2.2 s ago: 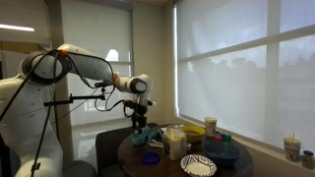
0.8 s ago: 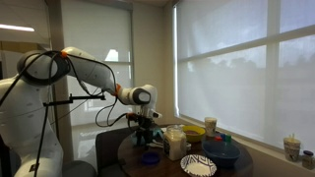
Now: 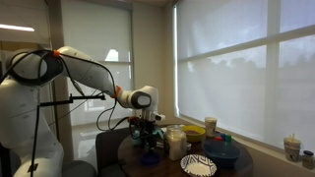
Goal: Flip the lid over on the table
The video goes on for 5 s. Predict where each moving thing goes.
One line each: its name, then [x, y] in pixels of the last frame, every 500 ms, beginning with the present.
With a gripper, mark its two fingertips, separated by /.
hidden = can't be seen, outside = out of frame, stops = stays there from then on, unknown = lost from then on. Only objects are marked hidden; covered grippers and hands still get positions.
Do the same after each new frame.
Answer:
dark blue round lid: [151, 158] [151, 158] [151, 158] [149, 159] [147, 157] [147, 152] [145, 150] hidden hidden hidden hidden
gripper: [151, 154]/[143, 148] [149, 154]/[142, 148] [146, 155]/[144, 152] [145, 155]/[145, 155] [144, 150]/[143, 149] [144, 140]/[144, 140] [142, 141]/[142, 141] [133, 140]/[133, 140] [133, 142]/[133, 142] [133, 147]/[133, 146] [135, 151]/[135, 151]

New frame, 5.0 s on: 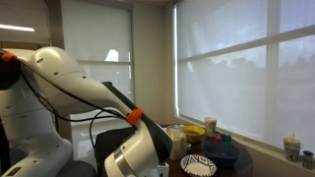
gripper: [135, 151]/[135, 151] [140, 148]/[139, 148] [140, 152]/[140, 151] [141, 155]/[141, 154] [142, 157]/[142, 156] [146, 165]/[143, 154] [147, 167]/[143, 147] [146, 173]/[144, 151] [142, 171]/[139, 150] outside/[141, 163] [166, 164]/[152, 151]

